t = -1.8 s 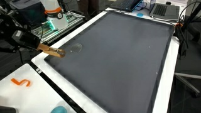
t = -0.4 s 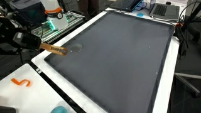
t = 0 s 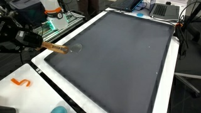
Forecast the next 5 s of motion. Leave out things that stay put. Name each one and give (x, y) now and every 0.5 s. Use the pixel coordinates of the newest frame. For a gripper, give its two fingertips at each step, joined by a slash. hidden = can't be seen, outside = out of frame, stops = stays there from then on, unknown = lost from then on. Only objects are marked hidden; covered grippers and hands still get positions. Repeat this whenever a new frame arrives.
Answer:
wooden hand roller: (53, 47) (56, 44) (60, 37) (62, 34) (65, 31) (68, 27) (71, 21) (71, 18) (70, 15) (70, 20) (70, 28)
black robot gripper: (40, 46)/(42, 42) (43, 42)/(46, 38) (46, 34)/(50, 31) (51, 29)/(55, 26) (55, 24)/(59, 21) (60, 17)/(64, 15) (63, 10)/(68, 9) (63, 5)/(68, 4) (62, 1)/(67, 0) (63, 7)/(68, 6) (65, 17)/(70, 17)

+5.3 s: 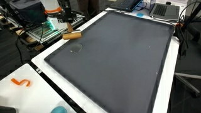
wooden hand roller: (71, 33) (71, 38) (72, 40) (72, 40) (73, 41) (74, 42) (76, 43) (77, 44) (77, 45) (77, 47) (78, 51)
black robot gripper: (67, 23)/(72, 22) (67, 29)/(72, 28) (67, 32)/(72, 31) (68, 33)/(73, 32) (69, 34)/(74, 33) (70, 35)/(75, 34) (71, 36)/(76, 35) (72, 40)/(77, 38) (73, 43)/(78, 42) (73, 44)/(78, 43) (73, 47)/(78, 45)

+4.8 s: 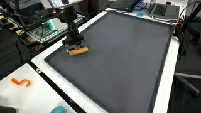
wooden hand roller: (78, 49) (78, 54) (75, 48) (75, 36) (79, 25) (85, 20) (83, 22) (83, 23) (83, 25) (84, 26) (84, 27)
black robot gripper: (73, 46)/(78, 44) (72, 48)/(78, 47) (69, 41)/(75, 40) (69, 27)/(74, 26) (73, 14)/(79, 13) (79, 8)/(84, 7) (79, 8)/(84, 7) (80, 9)/(85, 10) (80, 12)/(86, 13) (81, 13)/(86, 14) (82, 13)/(87, 14)

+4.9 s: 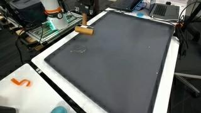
wooden hand roller: (84, 27) (85, 28) (84, 29) (82, 29) (78, 29) (73, 31) (69, 32) (65, 33) (63, 37) (61, 40) (59, 43)
black robot gripper: (82, 13)/(87, 14) (83, 13)/(88, 14) (81, 13)/(87, 14) (79, 13)/(85, 14) (74, 13)/(80, 13) (68, 17)/(74, 17) (61, 21)/(67, 20) (57, 25)/(63, 24) (54, 30)/(61, 29) (53, 35)/(59, 33) (50, 39)/(57, 37)

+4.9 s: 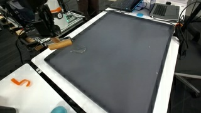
wooden hand roller: (59, 42) (57, 43) (57, 43) (60, 42) (61, 39) (64, 34) (66, 32) (69, 29) (72, 25) (73, 22) (73, 18)
black robot gripper: (51, 39)/(57, 37) (49, 39)/(56, 37) (50, 39)/(56, 37) (52, 37)/(58, 35) (54, 33)/(60, 31) (58, 29)/(63, 26) (61, 25)/(66, 23) (64, 21)/(69, 19) (67, 16)/(72, 13) (67, 11)/(72, 9) (67, 6)/(72, 4)

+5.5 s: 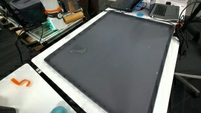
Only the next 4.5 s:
wooden hand roller: (73, 14) (71, 19) (70, 28) (69, 37) (71, 44) (72, 46) (74, 47) (77, 48) (79, 49) (80, 49)
black robot gripper: (67, 2)/(72, 0) (66, 8)/(71, 6) (66, 20)/(71, 18) (66, 32)/(70, 30) (68, 40)/(72, 38) (69, 42)/(73, 40) (71, 43)/(75, 41) (73, 43)/(77, 41) (75, 44)/(79, 41) (76, 44)/(80, 42)

